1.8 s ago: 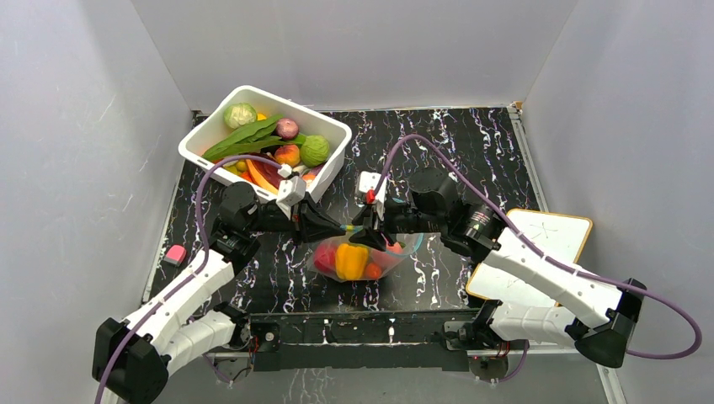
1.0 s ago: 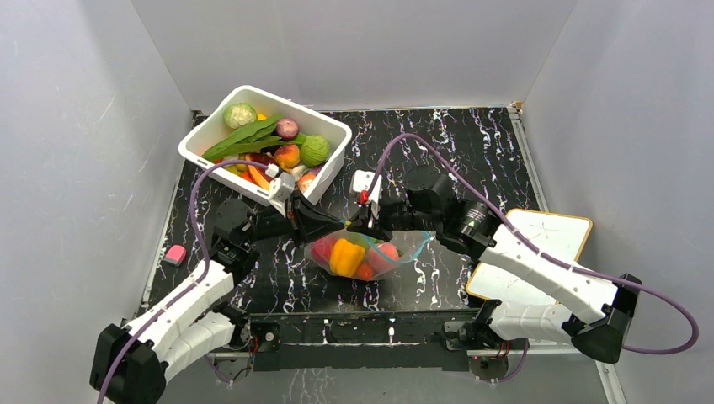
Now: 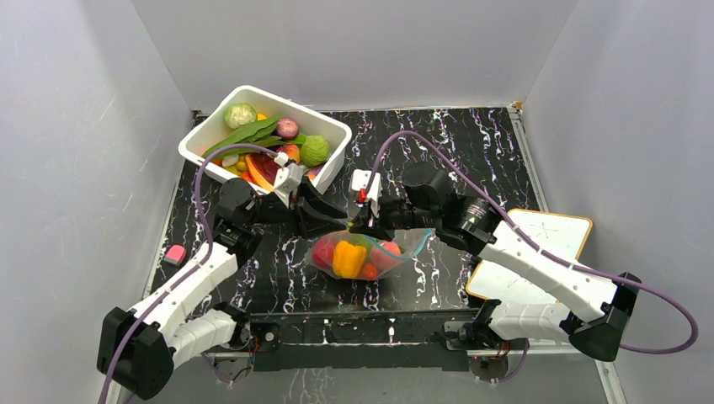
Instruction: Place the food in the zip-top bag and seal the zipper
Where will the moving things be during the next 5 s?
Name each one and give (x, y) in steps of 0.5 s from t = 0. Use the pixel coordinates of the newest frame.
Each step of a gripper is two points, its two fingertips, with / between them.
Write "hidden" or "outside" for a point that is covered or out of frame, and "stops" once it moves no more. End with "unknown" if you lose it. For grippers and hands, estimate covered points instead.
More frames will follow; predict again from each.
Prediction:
robot's right gripper: (349, 227)/(349, 227) (352, 226)/(352, 226) (358, 228)/(359, 228) (347, 230)/(348, 225) (348, 222)/(348, 222) (364, 231)/(364, 231) (347, 226)/(347, 225) (348, 227)/(348, 226) (368, 236)/(368, 236) (347, 228)/(347, 228) (345, 227)/(345, 227)

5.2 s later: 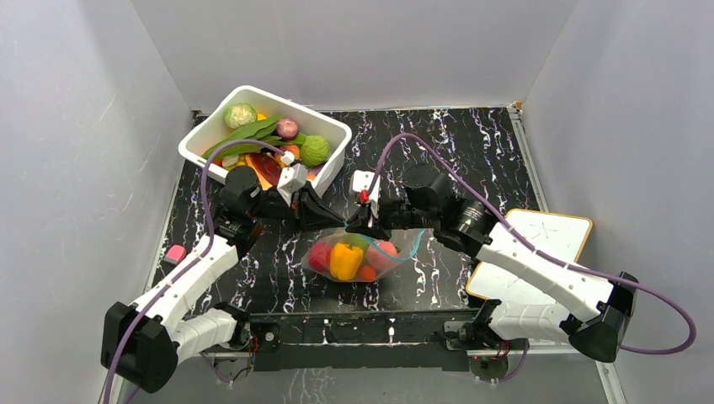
robot's left gripper: (345, 224)/(345, 224) (344, 222)/(344, 222) (344, 219)/(344, 219) (348, 221)/(346, 231) (347, 227)/(347, 227) (347, 226)/(347, 226) (353, 227)/(350, 239) (354, 226)/(354, 226) stops
robot's right gripper: (345, 227)/(345, 227) (346, 223)/(346, 223) (355, 227)/(355, 227) (346, 227)/(346, 227) (348, 229)/(348, 229) (361, 230)/(361, 229) (350, 229)/(350, 229) (354, 224)/(354, 223) (362, 224)/(362, 223) (368, 230)/(368, 230) (351, 227)/(351, 227)

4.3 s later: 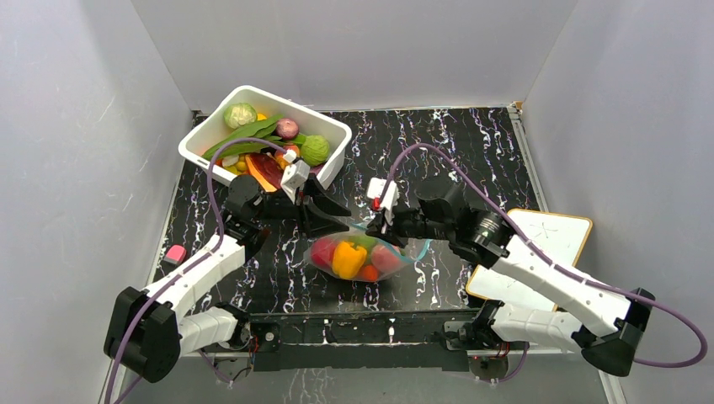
clear zip-top bag of toy food: (364, 251) (363, 249) (362, 247) (356, 243) (341, 234) (337, 229) (354, 242) (376, 257) (379, 245) (386, 222) (388, 220)
robot's left gripper: (351, 216)/(350, 227) (350, 225)/(350, 225) (347, 216)/(347, 216) (337, 205)/(337, 205) (314, 193)/(314, 193) (296, 186)/(296, 186) (307, 192)/(307, 193) (325, 190)/(332, 202) (313, 179)/(331, 209) (292, 189)/(318, 207) (274, 190)/(305, 196)
robot's right gripper: (366, 231)/(366, 230) (351, 227)/(351, 227) (351, 220)/(351, 219) (366, 220)/(366, 220) (383, 226)/(383, 225) (397, 220)/(397, 219) (398, 226)/(398, 226) (409, 227)/(410, 227) (406, 207)/(407, 206) (424, 181)/(428, 180) (410, 171)/(442, 170)

